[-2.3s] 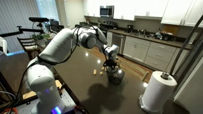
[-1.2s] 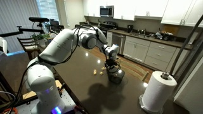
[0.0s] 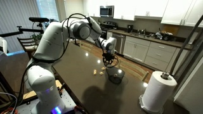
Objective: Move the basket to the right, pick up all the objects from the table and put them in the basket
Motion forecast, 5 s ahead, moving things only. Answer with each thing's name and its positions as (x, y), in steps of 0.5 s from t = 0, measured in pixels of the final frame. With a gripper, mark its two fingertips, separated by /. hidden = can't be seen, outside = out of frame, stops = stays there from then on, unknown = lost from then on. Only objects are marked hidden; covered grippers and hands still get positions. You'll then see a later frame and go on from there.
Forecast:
small tan crumpled piece: (106, 64) (107, 61) (113, 62) (114, 64) (114, 66) (111, 76) (111, 78) stops
gripper: (107, 66)/(106, 66) (109, 63)/(108, 63) (114, 64)/(113, 64) (115, 66)/(115, 66) (115, 68)/(114, 67) (115, 69)/(114, 67) (115, 69)/(112, 65) (111, 68)/(106, 64) (107, 67)/(102, 64) (105, 68)/(100, 65) (104, 68)/(98, 65)

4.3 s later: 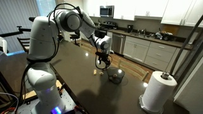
small tan crumpled piece: (115, 75) (115, 75) (115, 75) (116, 76) (116, 76) (117, 75) (113, 76) (119, 79) stops
small tan crumpled piece: (111, 78) (111, 78) (111, 78) (111, 78) (111, 78) (112, 78) (111, 79) (113, 81) stops
gripper: (106, 68)/(100, 65) (104, 68)/(99, 65) (104, 69)/(99, 66) (105, 72)/(99, 69) (105, 72)/(99, 69) (104, 72)/(98, 69) (104, 73)/(98, 70) (103, 70)/(97, 67) (104, 70)/(97, 68) (104, 73)/(98, 70) (105, 73)/(99, 71)

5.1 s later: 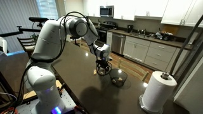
small tan crumpled piece: (101, 73) (101, 73) (102, 73) (102, 73) (102, 71) (102, 69) (104, 66) (107, 63) (111, 63) (113, 64) (115, 67)
gripper: (105, 73)/(99, 71) (105, 74)/(99, 72) (104, 74)/(101, 73) (103, 74)/(102, 73) (103, 73)/(102, 73) (102, 70)/(102, 70) (104, 66)/(103, 66) (109, 63)/(108, 63) (113, 63)/(112, 63) (114, 65)/(114, 65) (116, 68)/(116, 67)

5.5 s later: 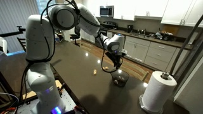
gripper: (117, 69)/(115, 67) (115, 68)/(111, 64) (108, 66)/(103, 63) (103, 70)/(97, 66) (100, 73)/(94, 69) (98, 77)/(92, 74) (98, 77)/(91, 75) (98, 74)/(91, 73) stops

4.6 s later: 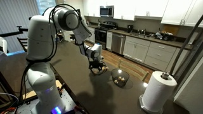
small tan crumpled piece: (95, 72) (95, 72) (95, 72) (96, 72) (96, 71) (97, 70) (100, 67) (103, 65) (106, 64) (109, 63) (112, 63)
gripper: (98, 73)/(91, 72) (98, 73)/(91, 72) (99, 73)/(92, 72) (98, 74)/(94, 73) (97, 74)/(95, 73) (97, 72)/(96, 72) (99, 69)/(98, 69) (104, 66)/(103, 65) (108, 64)/(107, 63) (111, 63)/(110, 62) (113, 64)/(113, 64)

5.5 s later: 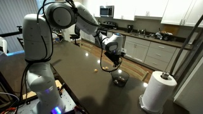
small tan crumpled piece: (115, 66) (116, 71) (117, 77) stops
gripper: (116, 67)/(115, 66) (117, 68)/(115, 66) (115, 68)/(110, 64) (107, 67)/(102, 63) (103, 68)/(97, 65) (100, 69)/(94, 66) (99, 72)/(92, 69) (99, 71)/(92, 69) (99, 71)/(93, 69) (101, 71)/(94, 69) (101, 72)/(95, 69)

